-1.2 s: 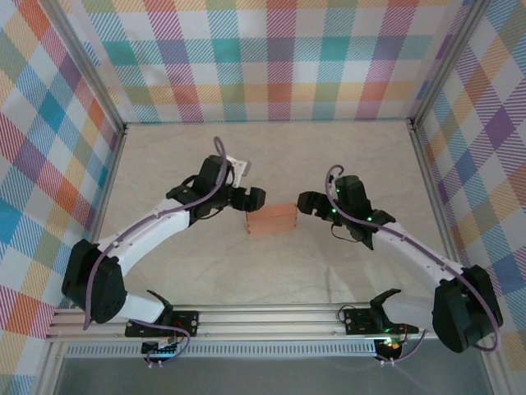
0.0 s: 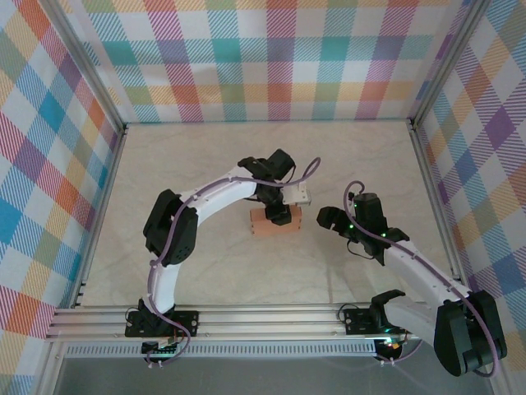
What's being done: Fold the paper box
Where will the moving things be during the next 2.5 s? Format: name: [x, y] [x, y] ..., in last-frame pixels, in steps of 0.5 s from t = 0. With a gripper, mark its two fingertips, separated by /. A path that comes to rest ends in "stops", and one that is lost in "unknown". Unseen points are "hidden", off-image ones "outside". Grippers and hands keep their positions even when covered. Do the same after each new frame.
orange paper box: [275, 220] [267, 201] [262, 191] stops
robot's left gripper: [286, 211]/[287, 221] [277, 188]/[278, 200] [274, 177]/[276, 202] [236, 171]/[259, 191] [167, 199]/[197, 200] [168, 199]/[195, 198]
robot's right gripper: [321, 215]/[339, 223] [319, 216]/[337, 223] [318, 214]/[336, 222] [328, 195]/[354, 199] [350, 197]/[378, 198] [350, 191]/[377, 192]

